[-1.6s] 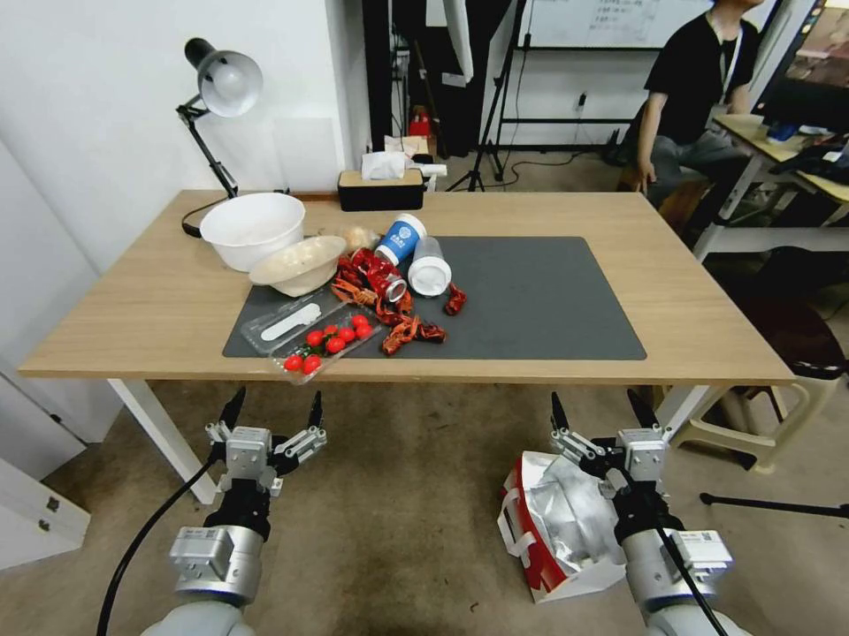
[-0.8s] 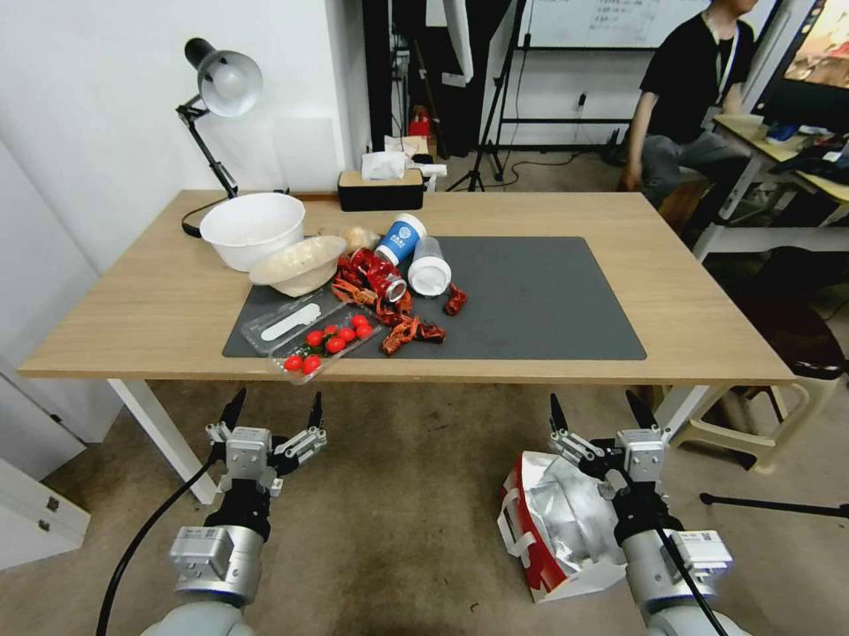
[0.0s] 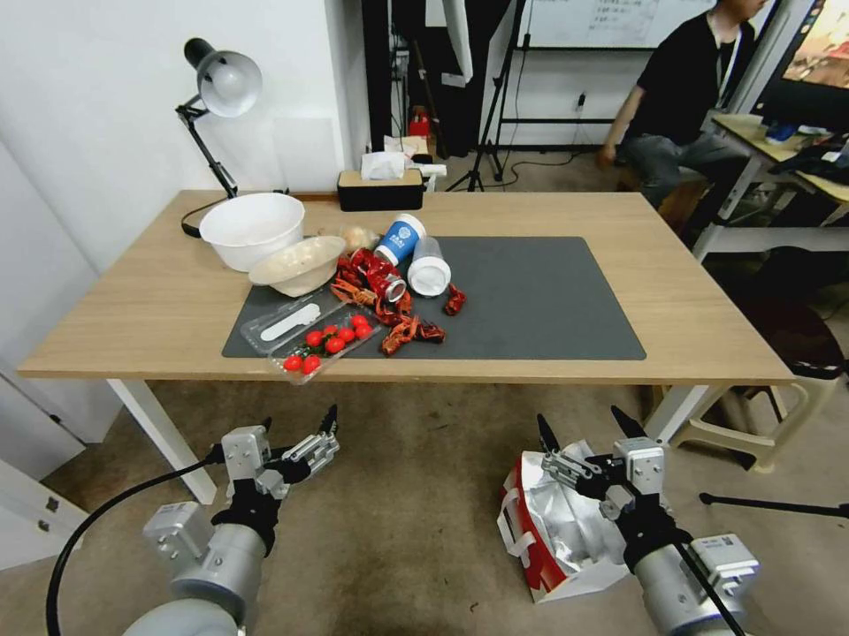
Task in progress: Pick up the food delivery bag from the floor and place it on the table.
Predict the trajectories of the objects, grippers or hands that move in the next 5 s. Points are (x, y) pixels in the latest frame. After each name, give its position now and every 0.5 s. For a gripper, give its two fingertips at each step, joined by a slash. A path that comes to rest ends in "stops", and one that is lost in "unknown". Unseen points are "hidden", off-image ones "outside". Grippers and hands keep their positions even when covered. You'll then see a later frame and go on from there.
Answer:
red and white food delivery bag: (565, 525) (568, 522) (570, 519) (573, 517) (577, 514) (580, 511) (584, 508) (588, 505) (592, 502) (594, 500) (598, 495)

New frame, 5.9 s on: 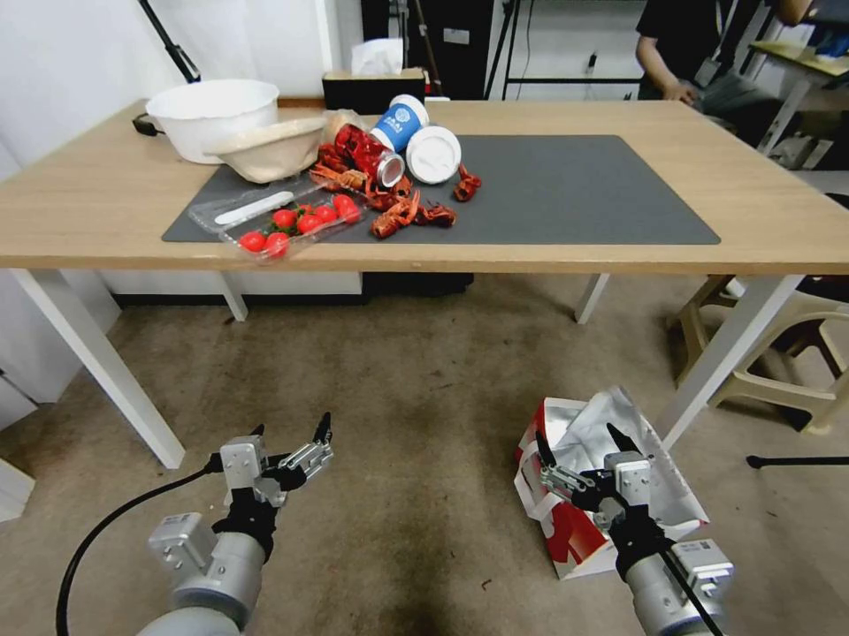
red and white food delivery bag: (605, 488) (608, 484) (611, 480) (615, 476) (619, 472) (623, 468) (627, 462) stops
robot's left gripper: (267, 426)/(330, 414) (267, 427)/(330, 415) (267, 427)/(330, 415) (267, 427)/(330, 415) (267, 427)/(330, 415) (270, 428)/(333, 417) (270, 429)/(333, 418) (274, 426)/(337, 417) (285, 421)/(348, 419) stops
robot's right gripper: (608, 426)/(540, 434) (610, 425)/(541, 432) (610, 424)/(541, 432) (610, 425)/(541, 432) (613, 424)/(544, 431) (613, 425)/(544, 432) (611, 424)/(543, 431) (616, 423)/(547, 430) (673, 382)/(613, 403) (687, 349)/(634, 369) (675, 345)/(627, 366)

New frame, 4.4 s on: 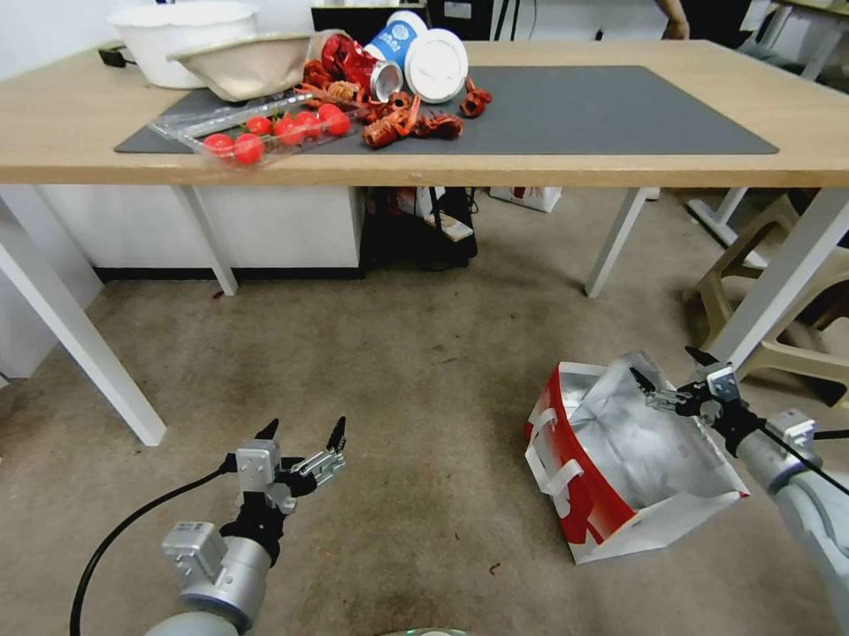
red and white food delivery bag: (627, 462) (627, 462) (627, 462) (627, 462) (626, 461) (621, 455) (610, 460) (599, 487) (587, 505) (585, 517) (580, 524)
robot's left gripper: (281, 421)/(345, 419) (285, 422)/(348, 420) (283, 426)/(345, 422) (282, 427)/(344, 424) (280, 429)/(343, 426) (276, 429)/(338, 424) (274, 427)/(335, 420) (265, 422)/(326, 412) (262, 422)/(324, 411) (257, 419)/(319, 407) (256, 419)/(319, 406)
robot's right gripper: (687, 350)/(633, 370) (678, 343)/(628, 363) (665, 353)/(621, 376) (665, 365)/(626, 387) (640, 374)/(623, 383) (626, 376)/(625, 376) (598, 359)/(598, 360) (588, 374)/(588, 375) (591, 379)/(591, 379) (608, 392)/(608, 393) (602, 406)/(602, 406)

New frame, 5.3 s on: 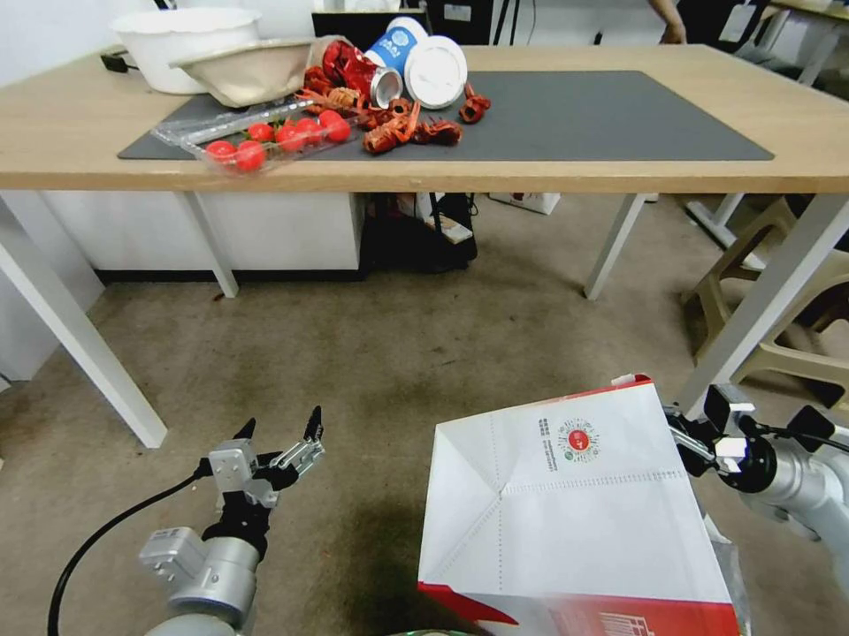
robot's right gripper: (601, 410)/(601, 410) (598, 413)/(598, 414) (596, 414)/(597, 415) (594, 415)/(594, 415) (594, 416)/(594, 416) (593, 416)/(594, 416) (594, 418)/(594, 418) stops

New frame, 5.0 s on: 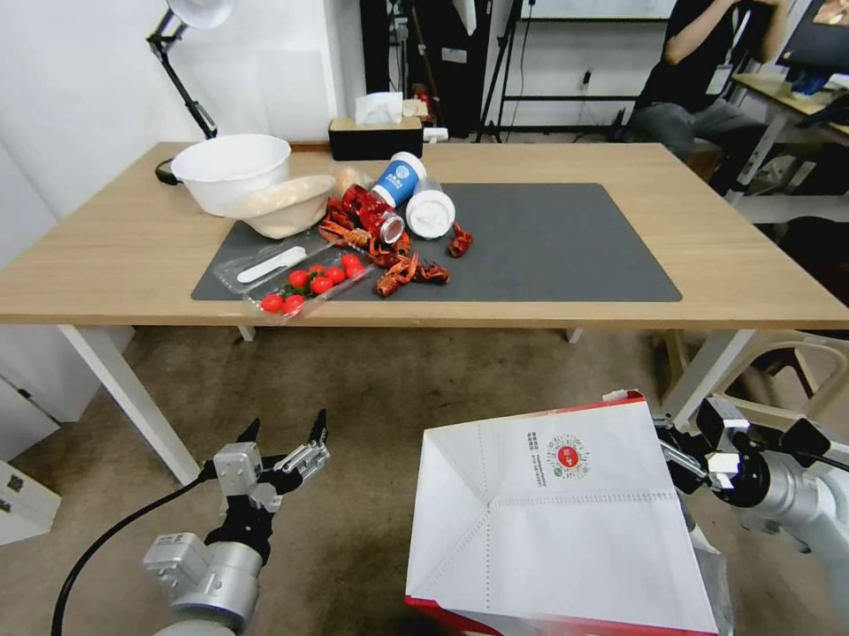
red and white food delivery bag: (562, 541) (561, 541) (561, 541) (561, 541) (561, 541) (561, 541) (561, 541) (562, 540) (588, 509) (633, 425) (658, 333)
robot's right gripper: (592, 424)/(592, 424) (591, 423)/(591, 423) (591, 422)/(591, 422) (591, 421)/(591, 421) (591, 422)/(591, 423) (591, 423)/(591, 423) (592, 423)/(592, 423) (591, 422)/(591, 422) (617, 398)/(617, 398) (690, 301)/(690, 301) (760, 155)/(760, 155)

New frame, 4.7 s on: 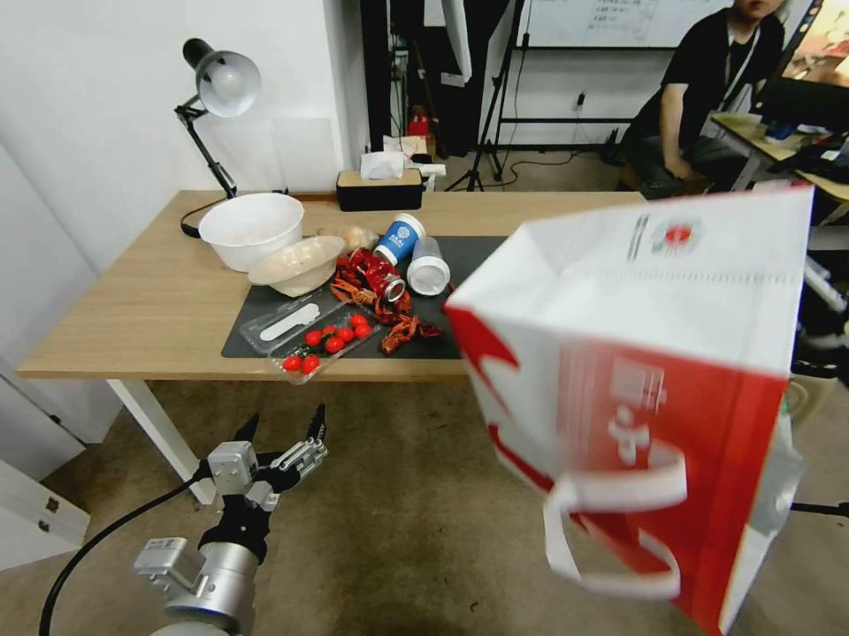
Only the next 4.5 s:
red and white food delivery bag: (639, 384) (670, 299) (671, 257) (665, 260) (659, 275) (650, 259) (640, 242) (631, 235) (621, 234) (611, 233)
robot's right gripper: (704, 271)/(704, 272) (788, 135)/(788, 135) (767, 148)/(767, 148) (764, 167)/(763, 167) (756, 170)/(756, 170) (758, 157)/(758, 157) (728, 165)/(728, 165) (735, 165)/(718, 156) (740, 173)/(694, 151) (750, 165)/(694, 154)

